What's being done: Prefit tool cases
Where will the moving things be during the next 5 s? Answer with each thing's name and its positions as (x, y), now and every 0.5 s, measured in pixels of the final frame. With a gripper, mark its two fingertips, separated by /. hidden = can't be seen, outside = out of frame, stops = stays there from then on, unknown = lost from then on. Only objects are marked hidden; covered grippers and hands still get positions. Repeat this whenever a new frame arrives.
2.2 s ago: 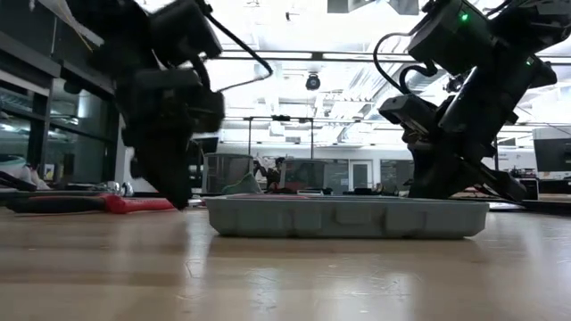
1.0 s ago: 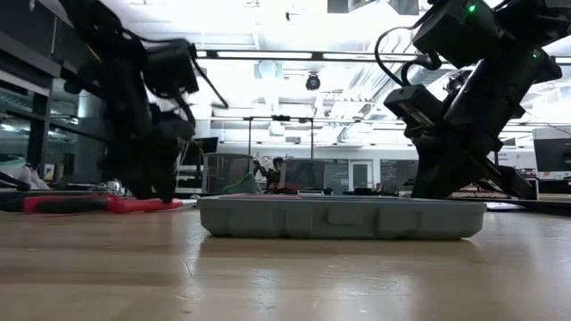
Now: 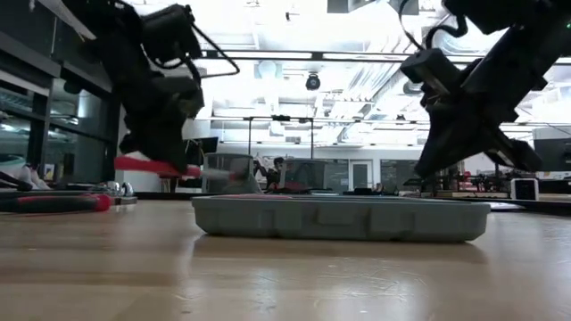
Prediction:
grey plastic tool case: (341, 218) (343, 218) (353, 220) (353, 220) (353, 220) (368, 220) (403, 220) (411, 220) (411, 220) (382, 219) (348, 222)
red-handled claw hammer: (181, 170) (234, 153) (248, 185) (248, 185) (248, 185) (266, 182) (296, 178) (316, 177) (316, 177) (299, 187) (298, 187)
robot's left gripper: (179, 177)/(183, 174) (230, 119)/(230, 118) (305, 119)/(305, 118) (272, 151)/(272, 151) (237, 179)/(243, 162) (218, 223)/(228, 193) (259, 189)/(274, 155) (309, 134)/(322, 116) (321, 178)/(336, 161) (288, 223)/(304, 216) (294, 221)/(299, 219)
robot's right gripper: (418, 176)/(418, 176) (436, 174)/(436, 174) (440, 174)/(440, 174) (443, 173)/(443, 173) (452, 176)/(452, 176) (454, 178)/(454, 178) stops

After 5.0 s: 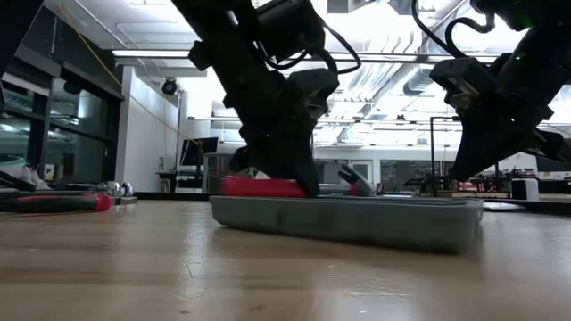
grey plastic tool case: (348, 222) (339, 222) (339, 222) (332, 221) (313, 219) (303, 218) stops
red-handled claw hammer: (298, 187) (299, 155) (289, 129) (278, 107) (270, 99) (276, 109) (284, 164) (276, 185) (271, 187) stops
robot's left gripper: (294, 221)/(299, 219) (308, 163)/(311, 160) (293, 131)/(294, 129) (290, 96)/(291, 92) (271, 103)/(271, 100) (278, 107)/(277, 106) (289, 160)/(287, 164) (283, 172)/(275, 185) (276, 156)/(266, 166) (272, 147)/(272, 147) (260, 151)/(251, 145)
robot's right gripper: (455, 179)/(455, 179) (459, 177)/(459, 177) (502, 169)/(502, 169) (509, 242)/(509, 242) (433, 226)/(433, 226) (434, 180)/(434, 180) (436, 166)/(436, 166) (436, 174)/(436, 174) (437, 174)/(437, 174) (437, 174)/(437, 174) (432, 183)/(432, 183)

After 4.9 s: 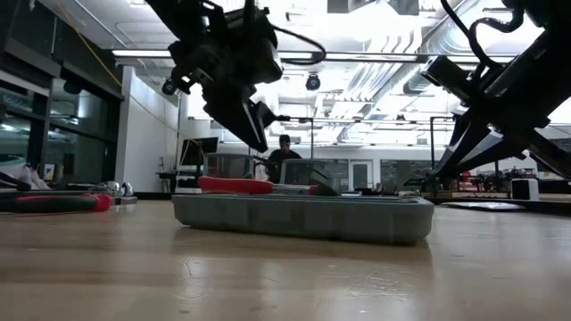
red-handled claw hammer: (269, 188) (269, 188) (267, 185) (287, 162) (309, 156) (321, 166) (321, 178) (318, 187) (314, 192) (306, 192) (298, 192)
robot's left gripper: (263, 150)/(258, 146) (230, 182)/(212, 172) (222, 197)/(214, 192) (238, 175)/(235, 173) (272, 142)/(268, 142) (263, 168)/(258, 170) (259, 179)/(241, 187) (262, 174)/(246, 184) (263, 153)/(254, 152) (261, 153)/(252, 149) (237, 187)/(223, 183)
robot's right gripper: (435, 178)/(435, 178) (428, 198)/(428, 198) (429, 199)/(429, 199) (431, 200)/(431, 200) (430, 199)/(430, 199) (431, 200)/(431, 200) (432, 200)/(432, 200) (408, 175)/(408, 175) (367, 104)/(367, 104) (334, 144)/(334, 144) (399, 197)/(399, 197)

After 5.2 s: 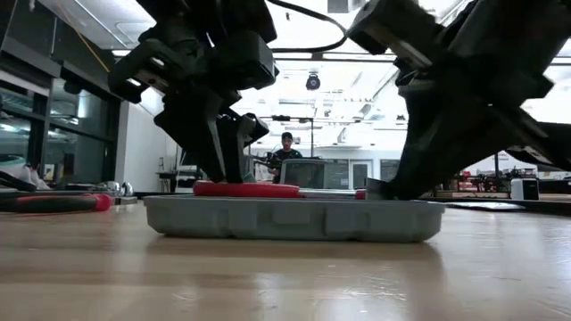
grey plastic tool case: (294, 219) (262, 217) (246, 219) (246, 219) (252, 219) (258, 219) (258, 219) (258, 219) (257, 219) (242, 219) (234, 219)
red-handled claw hammer: (294, 192) (262, 190) (246, 190) (244, 190) (248, 190) (252, 190) (252, 190) (253, 192) (254, 193) (236, 196) (227, 195)
robot's left gripper: (236, 186)/(221, 182) (235, 187)/(221, 182) (222, 183)/(207, 175) (260, 168)/(254, 164) (260, 205)/(255, 204) (264, 205)/(259, 203) (264, 205)/(259, 204) (265, 205)/(260, 204) (265, 205)/(259, 204) (263, 200)/(257, 198) (194, 153)/(189, 146)
robot's right gripper: (396, 198)/(396, 198) (350, 173)/(350, 173) (360, 180)/(360, 180) (360, 181)/(360, 181) (340, 190)/(340, 190) (322, 166)/(322, 166) (355, 175)/(355, 175) (359, 161)/(359, 161) (348, 203)/(348, 203) (353, 189)/(353, 189) (351, 186)/(351, 186)

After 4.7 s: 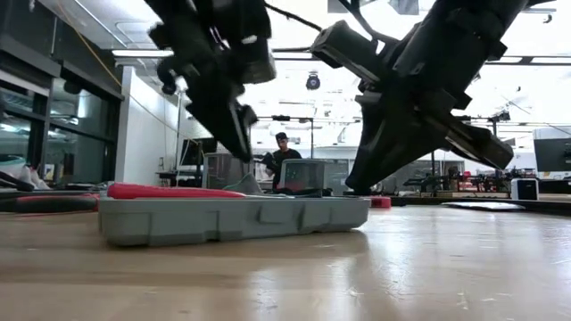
grey plastic tool case: (234, 219) (234, 219) (232, 218) (242, 216) (265, 215) (284, 217) (284, 217) (282, 217) (282, 218) (283, 217) (278, 217)
red-handled claw hammer: (227, 195) (227, 195) (229, 196) (246, 196) (277, 196) (288, 196) (288, 194) (288, 193) (288, 193) hidden hidden
robot's left gripper: (249, 164)/(243, 160) (146, 160)/(142, 154) (88, 198)/(85, 195) (144, 228)/(143, 227) (198, 205)/(198, 205) (199, 201)/(198, 200) (200, 200)/(200, 200) (225, 177)/(225, 176) (253, 139)/(253, 139) (236, 242)/(236, 242) (248, 172)/(248, 172)
robot's right gripper: (354, 189)/(354, 189) (351, 188)/(352, 188) (334, 196)/(334, 196) (357, 197)/(357, 197) (353, 183)/(353, 183) (332, 191)/(332, 191) (346, 198)/(346, 198) (351, 210)/(351, 210) (352, 213)/(352, 213) (359, 216)/(359, 216) (350, 177)/(350, 177)

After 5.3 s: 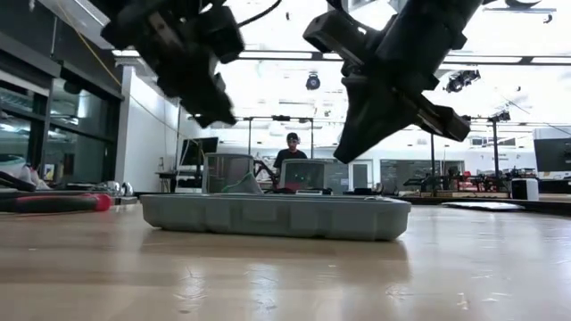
black and red pliers: (62, 202) (62, 202) (61, 202) (60, 202) (103, 171) (190, 146) (244, 173) (275, 189) (279, 194) hidden hidden
robot's left gripper: (236, 124)/(236, 124) (133, 162)/(134, 161) (60, 192)/(67, 189) (55, 219)/(62, 218) (105, 185)/(105, 184) (196, 158)/(194, 158) (267, 173)/(264, 174) (287, 197)/(284, 198) (282, 196)/(274, 200) (272, 161)/(266, 158) (249, 192)/(248, 192)
robot's right gripper: (342, 160)/(342, 160) (340, 158)/(340, 158) (348, 162)/(348, 162) (354, 165)/(354, 165) (354, 148)/(354, 148) (378, 125)/(378, 125) (384, 88)/(384, 88) (398, 88)/(398, 88) (399, 89)/(399, 89) (391, 87)/(391, 87) (312, 141)/(312, 141)

